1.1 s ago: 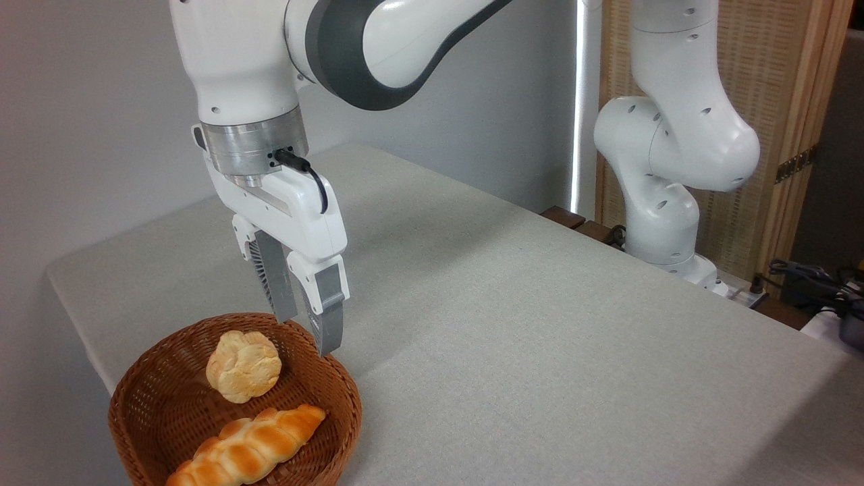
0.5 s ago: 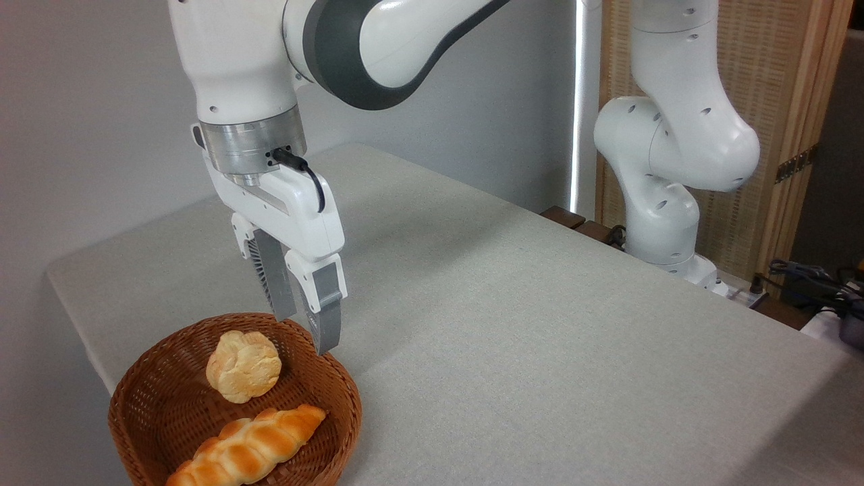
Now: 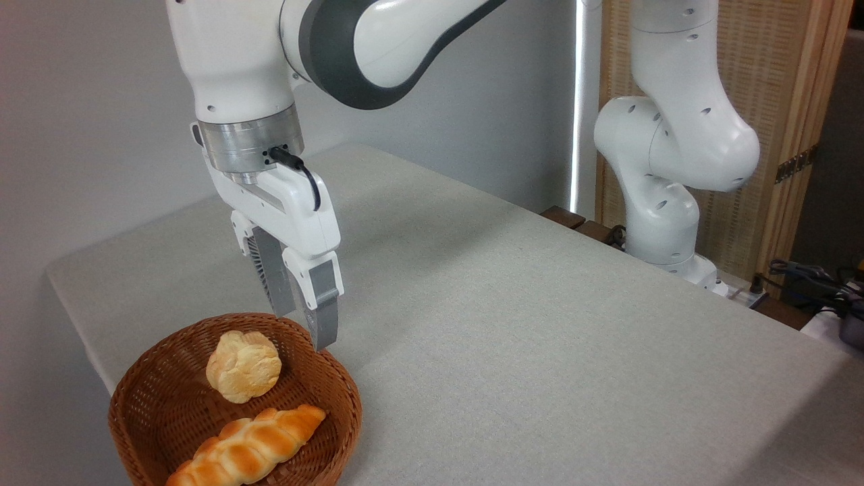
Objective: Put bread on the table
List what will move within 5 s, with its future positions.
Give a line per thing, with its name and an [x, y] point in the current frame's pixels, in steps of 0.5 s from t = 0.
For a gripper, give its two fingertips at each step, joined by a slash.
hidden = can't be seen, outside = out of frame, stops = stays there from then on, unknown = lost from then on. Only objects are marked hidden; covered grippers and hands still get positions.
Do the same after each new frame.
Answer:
robot gripper: [285, 315]/[325, 346] [286, 313]/[327, 346] [286, 313]/[327, 346] [286, 313]/[326, 345] [285, 312]/[325, 344] [285, 312]/[324, 343] [259, 316]/[299, 350] [236, 323]/[276, 359] [222, 338]/[259, 375] [220, 348]/[253, 384] [224, 354]/[248, 378]

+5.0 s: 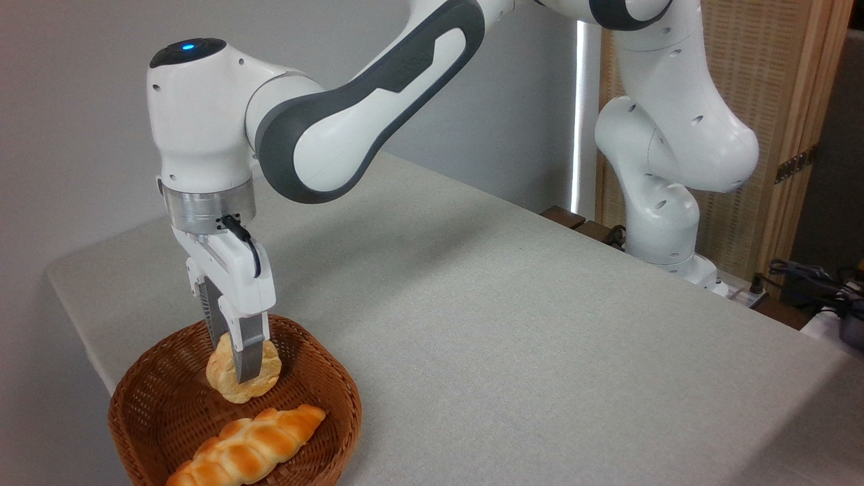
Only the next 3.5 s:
round bread roll: [243, 366] [242, 363] [240, 358] [244, 334] [283, 311] [338, 295] [345, 299] [352, 303]
robot gripper: [224, 354]/[248, 378] [227, 354]/[244, 373] [225, 344]/[243, 366] [229, 320]/[246, 342] [269, 298]/[286, 319] [321, 282]/[339, 302] [307, 277]/[333, 302] [293, 272]/[327, 302]

